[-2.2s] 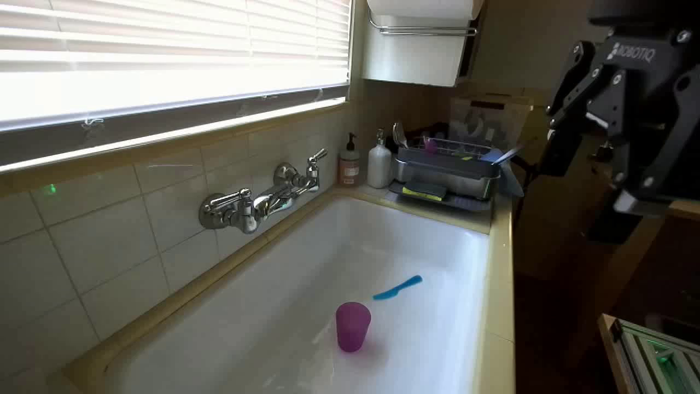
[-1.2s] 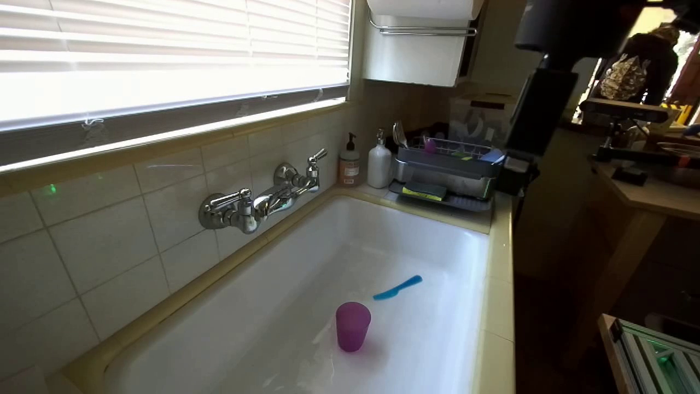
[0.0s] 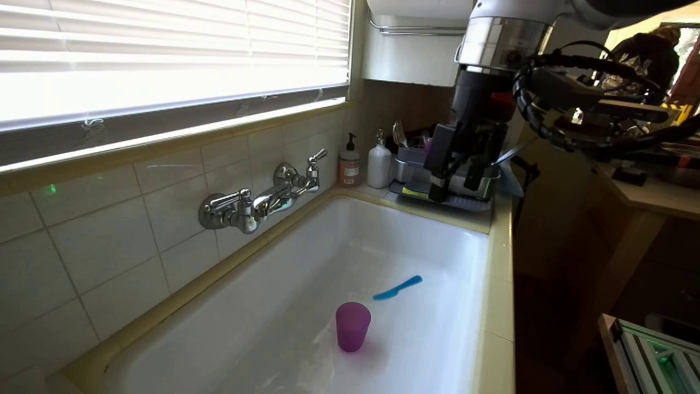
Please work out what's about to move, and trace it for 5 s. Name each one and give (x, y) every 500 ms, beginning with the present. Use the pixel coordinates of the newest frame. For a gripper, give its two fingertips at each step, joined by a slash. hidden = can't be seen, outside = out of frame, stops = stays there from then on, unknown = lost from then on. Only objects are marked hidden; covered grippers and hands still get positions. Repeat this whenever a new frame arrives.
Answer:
purple plastic cup: (352, 326) (352, 326) (352, 326) (352, 326) (352, 326) (352, 326) (352, 326) (352, 326) (350, 323) (345, 318) (353, 303)
gripper: (469, 188)/(437, 200) (449, 228)/(416, 242) (420, 251)/(393, 271) (410, 261)/(387, 284) (407, 258)/(384, 280) (389, 263)/(366, 285) (384, 278)/(362, 301) (372, 286)/(351, 310) (364, 298)/(351, 314) (355, 304)/(353, 307) (356, 289)/(355, 290)

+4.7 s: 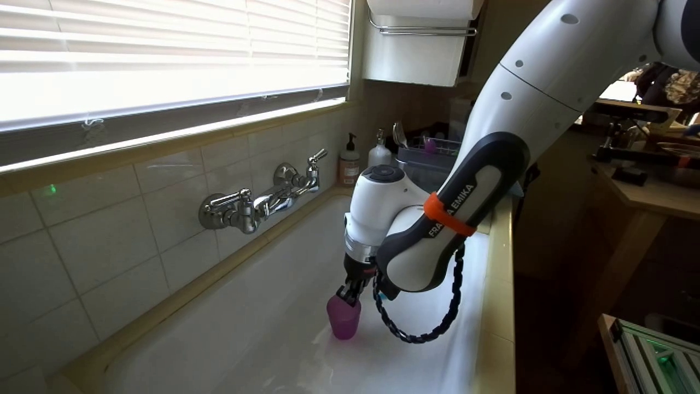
purple plastic cup: (343, 315) (361, 292) (378, 268) (395, 245) (406, 231) hidden hidden (433, 167) (431, 163) (428, 156) (424, 149)
gripper: (352, 302)/(351, 303) (367, 272)/(367, 273) (382, 251)/(382, 252) (394, 230)/(394, 232) (404, 215)/(404, 217) (413, 199)/(413, 201) (421, 183)/(421, 185) (419, 165)/(420, 166) (415, 148)/(417, 150) (410, 138)/(411, 140) (406, 138)/(408, 140)

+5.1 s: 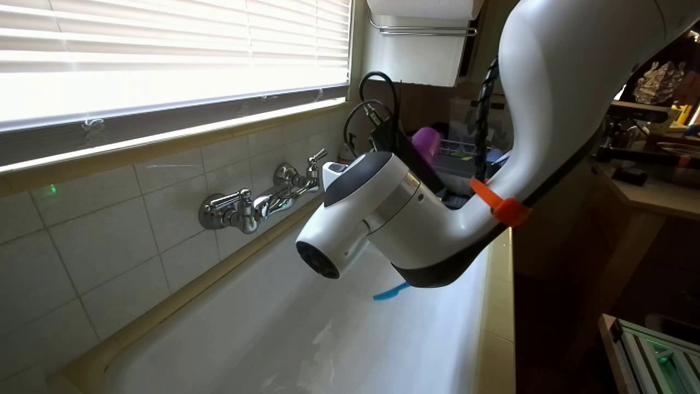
purple plastic cup: (423, 147) (427, 169) hidden (382, 258) (372, 271) (358, 288) (353, 288) (358, 302) (362, 302) (367, 299) (371, 296)
gripper: (406, 139)/(407, 140) (414, 162)/(415, 163) (407, 192)/(407, 194) (393, 228)/(392, 230) (375, 260)/(375, 262) (363, 277)/(362, 279) (362, 279)/(361, 279) (367, 293)/(366, 294) (377, 295)/(375, 295) (385, 285)/(384, 285) (392, 281)/(376, 284)

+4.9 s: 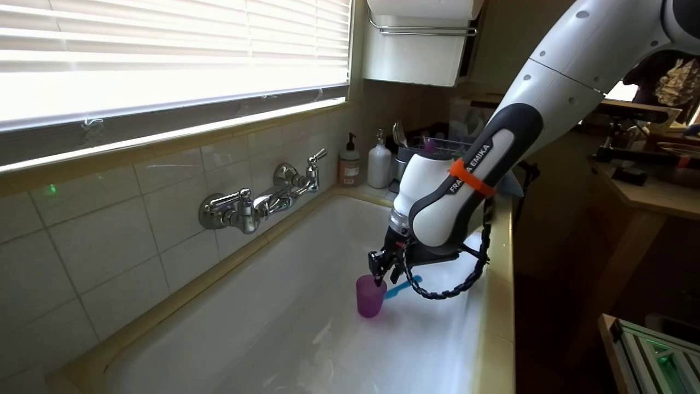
gripper: (392, 281)/(378, 284) (395, 270)/(366, 276) (398, 261)/(368, 264) (399, 261)/(369, 263) (398, 252)/(369, 250) (395, 260)/(365, 259) (389, 269)/(359, 268) (383, 278)/(353, 277) (381, 288)/(351, 288) (377, 294)/(347, 294) (368, 298)/(351, 299)

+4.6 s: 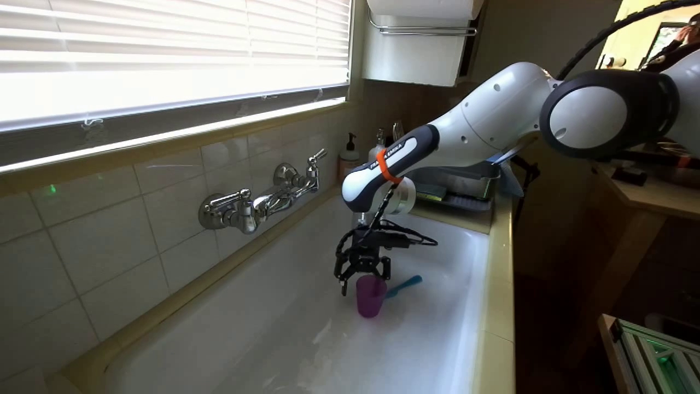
purple plastic cup: (371, 296) (367, 297) (364, 299) (364, 299) (362, 301) (359, 306) (360, 310) (363, 313) (366, 315) stops
gripper: (376, 295)/(346, 295) (365, 298)/(352, 298) (368, 293)/(351, 293) (374, 290)/(344, 290) (371, 298)/(340, 300) (364, 306)/(348, 307) (359, 307)/(352, 307) (373, 297)/(349, 300) (382, 295)/(353, 301) (377, 301)/(348, 307) (377, 308)/(348, 315)

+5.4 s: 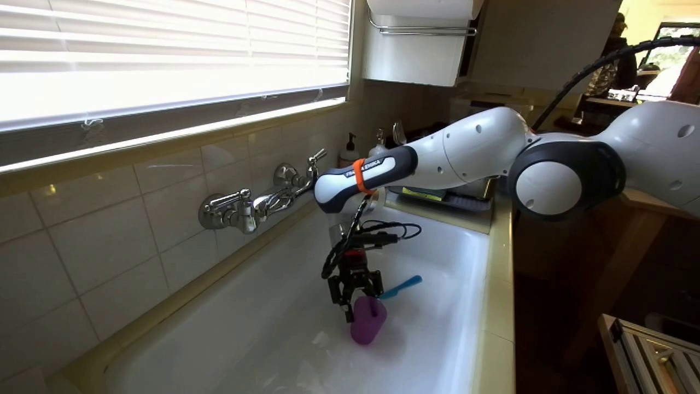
purple plastic cup: (367, 320) (363, 315) (361, 311) (363, 314) (365, 318) (366, 319) (369, 323) (368, 322) (364, 315) (361, 309) (351, 294)
gripper: (377, 316)/(354, 322) (371, 309)/(349, 316) (360, 287)/(340, 296) (361, 281)/(340, 291) (369, 284)/(342, 297) (377, 294)/(351, 308) (379, 306)/(351, 319) (378, 319)/(353, 331) (380, 324)/(358, 334) (372, 312)/(350, 320) (359, 294)/(338, 303)

